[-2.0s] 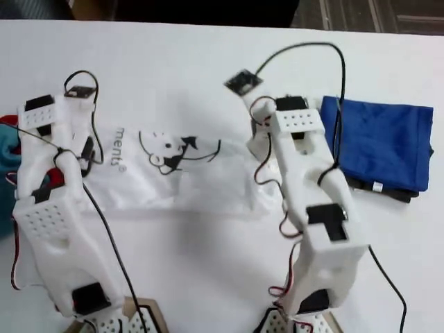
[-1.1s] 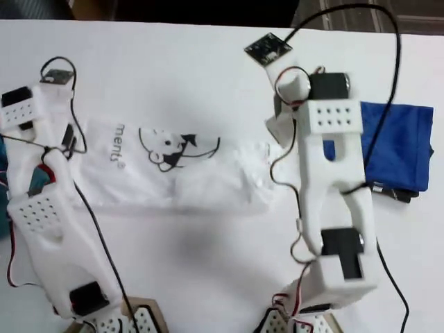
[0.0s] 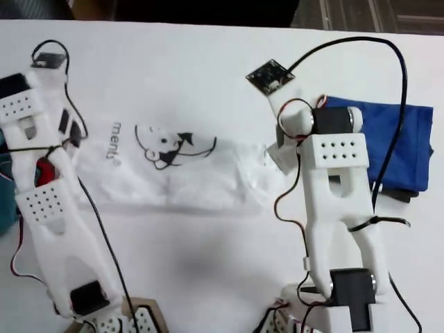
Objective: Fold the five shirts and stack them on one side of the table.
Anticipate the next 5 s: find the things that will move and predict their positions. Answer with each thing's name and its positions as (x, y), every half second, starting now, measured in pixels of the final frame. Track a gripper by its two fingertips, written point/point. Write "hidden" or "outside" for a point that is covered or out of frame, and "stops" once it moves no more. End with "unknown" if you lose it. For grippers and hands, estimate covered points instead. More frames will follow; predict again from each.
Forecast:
white printed shirt: (171, 167) (170, 167) (170, 167) (171, 167) (177, 168) (191, 170) (205, 171) (217, 173) stops
left gripper: (78, 146)/(55, 149) (81, 150)/(57, 152) (82, 153)/(59, 155) (80, 154)/(65, 154) (95, 152)/(88, 151) (137, 148)/(131, 146) (192, 146)/(186, 142) (246, 160)/(242, 154) (237, 151)/(225, 141) (150, 131)/(131, 125) (52, 154)/(35, 156)
right gripper: (287, 173)/(293, 167) (287, 173)/(293, 168) (287, 173)/(293, 168) (298, 179)/(304, 174) (314, 210)/(321, 205) (329, 271)/(336, 269) (330, 273)/(336, 272) (330, 273)/(336, 272) (330, 273)/(336, 272) (330, 273)/(336, 272) (322, 259)/(329, 257)

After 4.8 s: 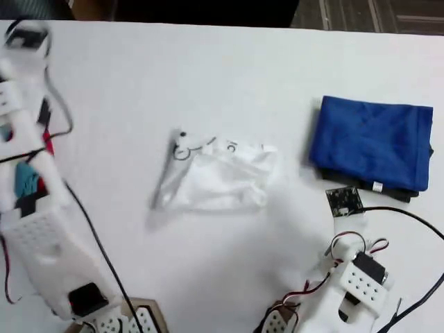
white printed shirt: (217, 175) (217, 175) (217, 175) (217, 176) (217, 177) (217, 179) (217, 180) (217, 182) stops
left gripper: (46, 135)/(29, 137) (60, 182)/(44, 184) (66, 208)/(52, 210) stops
right gripper: (330, 273)/(336, 272) (311, 237)/(318, 234) (262, 198)/(269, 194) (207, 177)/(214, 172) (204, 185)/(211, 179) (211, 189)/(218, 184) (213, 186)/(220, 180) (222, 195)/(230, 190) (238, 199)/(246, 195) (249, 175)/(260, 169) (261, 165)/(277, 159)

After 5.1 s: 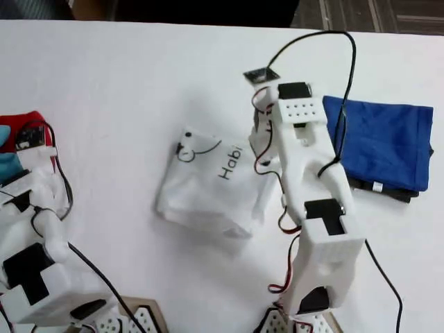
white printed shirt: (217, 184) (218, 183) (223, 176) (223, 174) (223, 175) (223, 178) (224, 180) stops
right gripper: (264, 164)/(280, 158) (271, 175)/(280, 171) (273, 143)/(280, 139) (268, 142)/(275, 137) (270, 138)/(284, 133) (257, 172)/(271, 166) (257, 184)/(268, 179) (254, 180)/(271, 174) (261, 166)/(282, 159) (256, 182)/(282, 174) (253, 185)/(282, 176)

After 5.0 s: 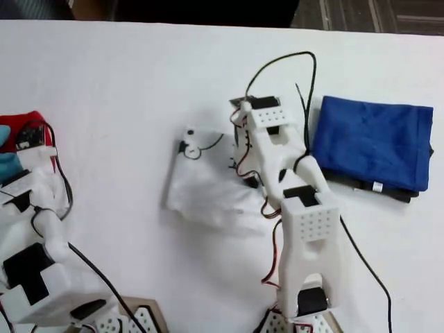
white printed shirt: (225, 181) (223, 181) (222, 180) (226, 164) (275, 131) (322, 118) (359, 132) (372, 139) (376, 138) stops
right gripper: (253, 185)/(282, 176) (249, 186)/(276, 176) (250, 185)/(261, 180) (255, 160)/(262, 156) (292, 150)/(299, 146) (337, 147)/(344, 144) (382, 149)/(389, 149) (400, 152)/(407, 153) (402, 150)/(413, 153) (378, 153)/(391, 156) (349, 157)/(363, 159)

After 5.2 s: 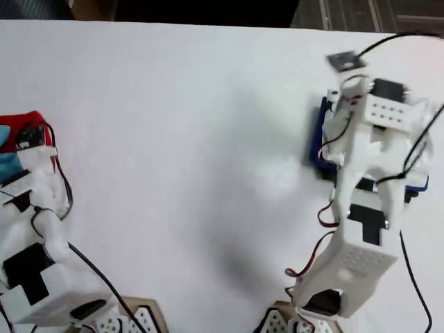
teal shirt: (11, 182) (11, 182) (11, 182) (11, 182) (11, 182) (11, 182) (11, 182) (11, 181) (12, 180) (17, 172) (49, 165)
left gripper: (64, 206)/(50, 209) (64, 206)/(50, 209) (62, 205)/(49, 207) outside outside outside outside outside outside (44, 144)/(37, 142) (97, 144)/(90, 140)
right gripper: (337, 159)/(352, 161) (338, 168)/(352, 169) (280, 200)/(290, 194) (264, 239)/(272, 232) (264, 239)/(272, 232) (264, 239)/(272, 232) (264, 239)/(272, 232) (264, 239)/(272, 232) (264, 239)/(272, 232) (264, 239)/(272, 232) (268, 233)/(277, 228)

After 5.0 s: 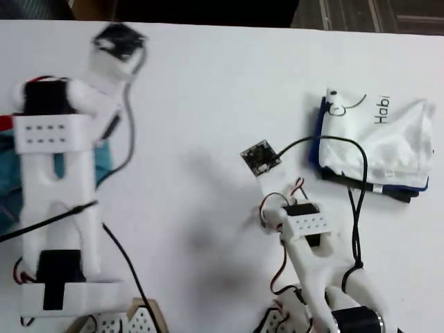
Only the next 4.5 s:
teal shirt: (49, 165) (110, 165) (160, 165) (164, 167) (163, 167) (161, 166) (157, 167) (158, 167) (162, 168) (162, 169)
left gripper: (97, 144)/(90, 140) (142, 140)/(135, 136) (164, 141)/(154, 134) (109, 165)/(91, 154) (106, 200)/(99, 195) (94, 194)/(87, 190) (83, 193)/(75, 189) (90, 203)/(81, 198) (108, 206)/(100, 201) (97, 218)/(89, 212)

